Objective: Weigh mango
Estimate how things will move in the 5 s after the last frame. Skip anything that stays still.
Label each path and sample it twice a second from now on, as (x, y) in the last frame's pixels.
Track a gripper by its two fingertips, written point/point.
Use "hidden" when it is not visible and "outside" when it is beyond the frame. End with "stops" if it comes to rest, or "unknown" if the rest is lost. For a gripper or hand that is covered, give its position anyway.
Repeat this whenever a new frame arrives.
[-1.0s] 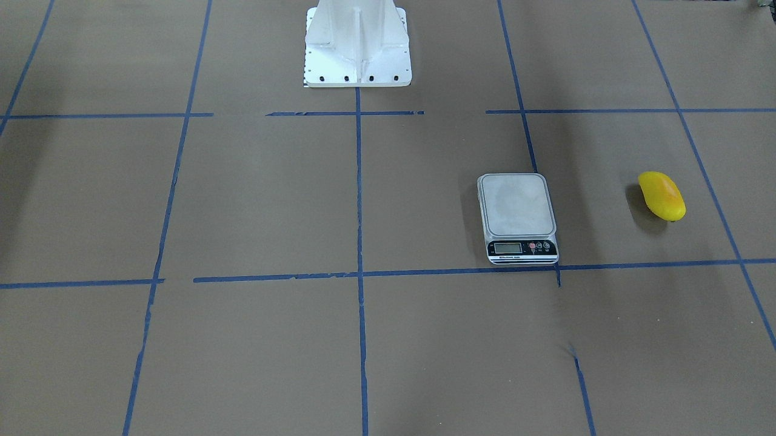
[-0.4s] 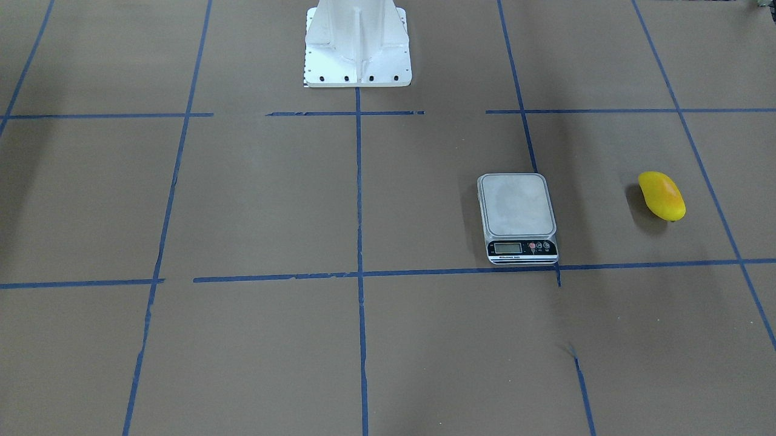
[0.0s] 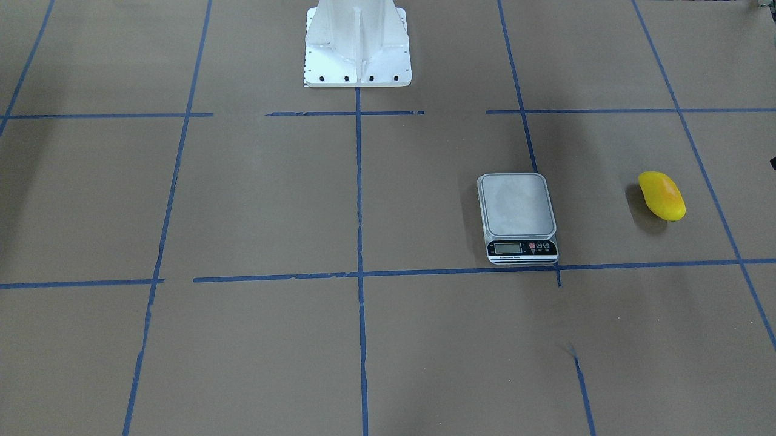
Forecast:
yellow mango: (662, 196) (662, 196) (662, 196) (662, 196) (662, 196) (659, 194) (638, 192) (600, 190) (563, 189) (529, 196) (526, 199)
robot's left gripper: outside/(775, 165) (746, 186)/(705, 187) (708, 195)/(670, 196) (682, 197)/(646, 197) (674, 199)/(637, 198) (668, 199)/(639, 198) (664, 189)/(639, 187) (670, 185)/(640, 186) (572, 192)/(544, 195) (537, 199)/(512, 201) (533, 206)/(507, 208)

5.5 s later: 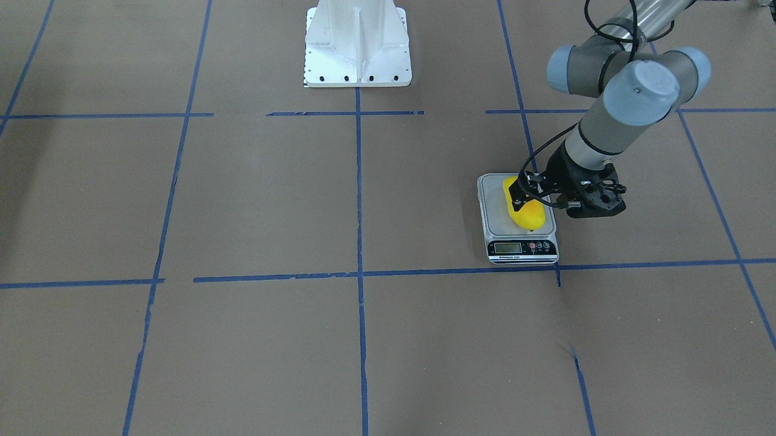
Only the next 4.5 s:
robot's left gripper: (557, 206)/(516, 208) (649, 194)/(597, 194) outside/(720, 188) outside outside stops

